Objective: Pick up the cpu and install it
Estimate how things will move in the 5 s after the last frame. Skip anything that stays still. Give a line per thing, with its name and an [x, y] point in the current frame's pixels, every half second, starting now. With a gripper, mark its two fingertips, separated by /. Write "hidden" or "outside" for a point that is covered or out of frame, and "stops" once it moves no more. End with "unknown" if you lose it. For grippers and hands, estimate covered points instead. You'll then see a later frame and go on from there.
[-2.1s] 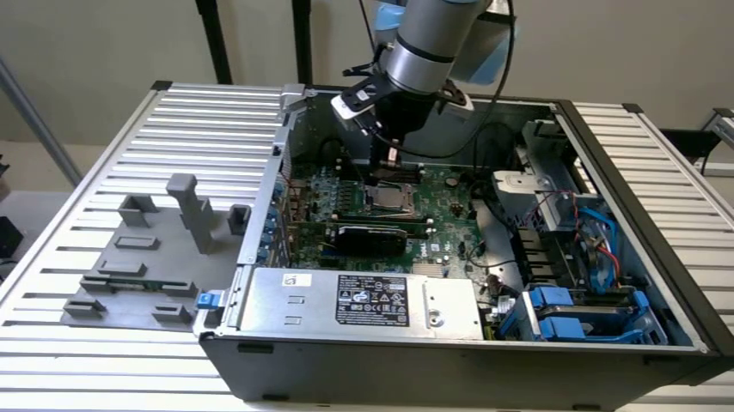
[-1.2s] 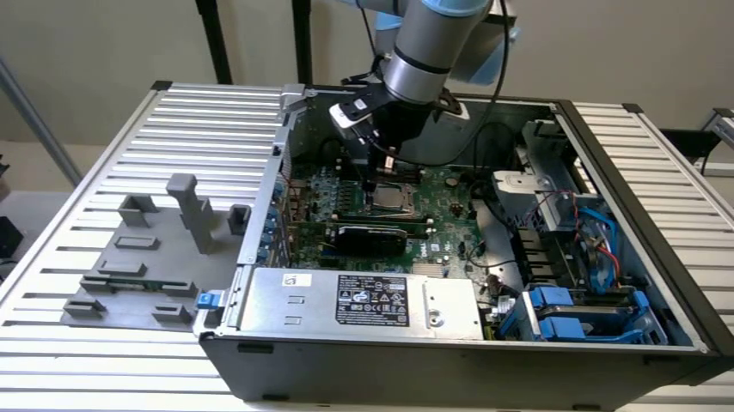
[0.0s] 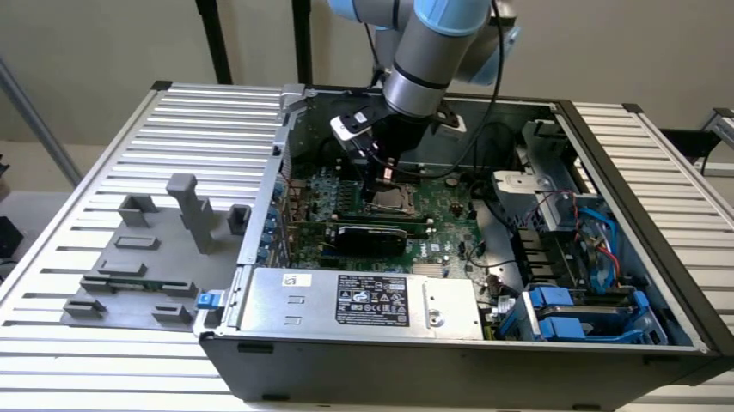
gripper: [367, 197]/[367, 197] [366, 199]/[366, 199] [366, 200]/[366, 199] [366, 195]/[366, 195] [362, 193]/[362, 193] [354, 193]/[354, 193] [354, 193]/[354, 193] stops

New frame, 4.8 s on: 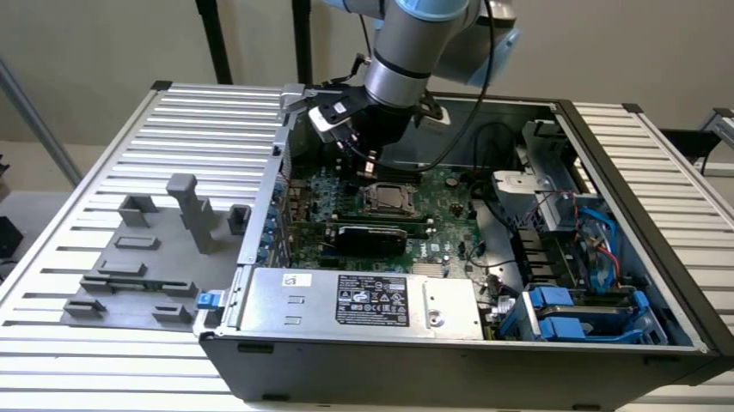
gripper: [351, 192]/[351, 192] [345, 191]/[345, 191] [343, 190]/[343, 189] [342, 188]/[342, 188] [341, 186]/[342, 186] [341, 184]/[341, 184] [340, 181]/[340, 180] [338, 176]/[338, 176] stops

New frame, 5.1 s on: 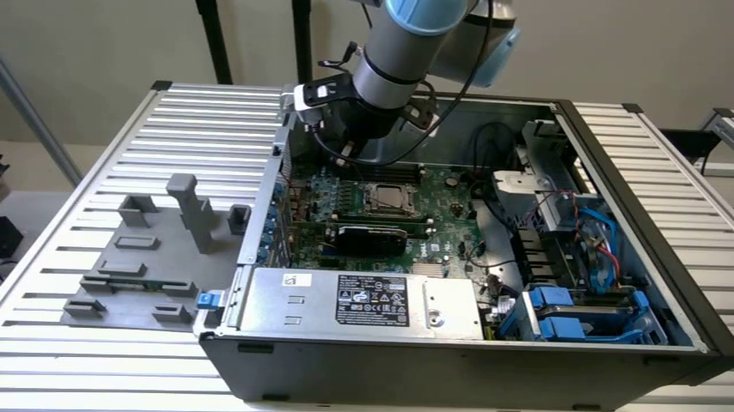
gripper: [339, 172]/[339, 172] [339, 170]/[340, 169] [338, 167]/[339, 167] [338, 164]/[338, 164] [337, 163]/[338, 163] [335, 163]/[335, 163] [335, 162]/[335, 161] [337, 158]/[337, 158] [338, 153]/[338, 153] [342, 151]/[342, 151] [356, 150]/[356, 150]

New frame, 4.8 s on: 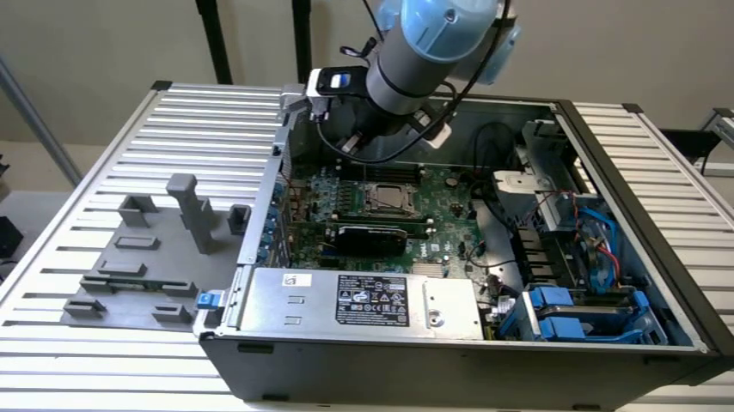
metal CPU socket lever: [365, 169] [380, 172] stops
gripper: [350, 150]/[350, 150] [364, 150]/[364, 149] [375, 150]/[375, 150] [375, 153]/[375, 152] [373, 156]/[374, 155] [372, 159]/[372, 159] [370, 162]/[371, 162] [369, 166]/[369, 166] [369, 170]/[369, 169] stops

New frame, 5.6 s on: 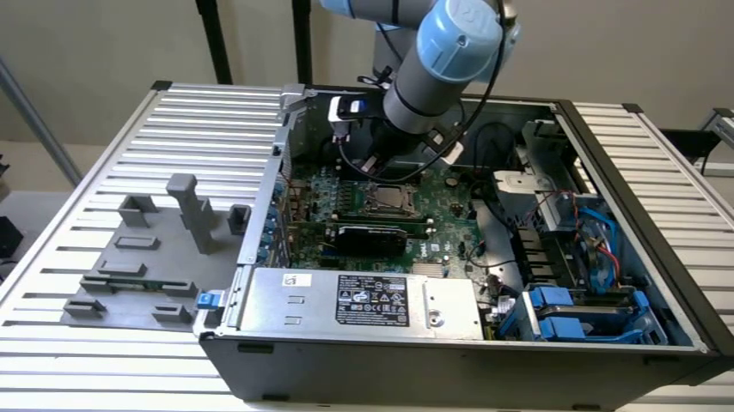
gripper: [369, 173]/[369, 173] [368, 173]/[369, 173] [368, 173]/[368, 173] [371, 174]/[371, 173] [376, 174]/[376, 174] [380, 175]/[380, 175] stops

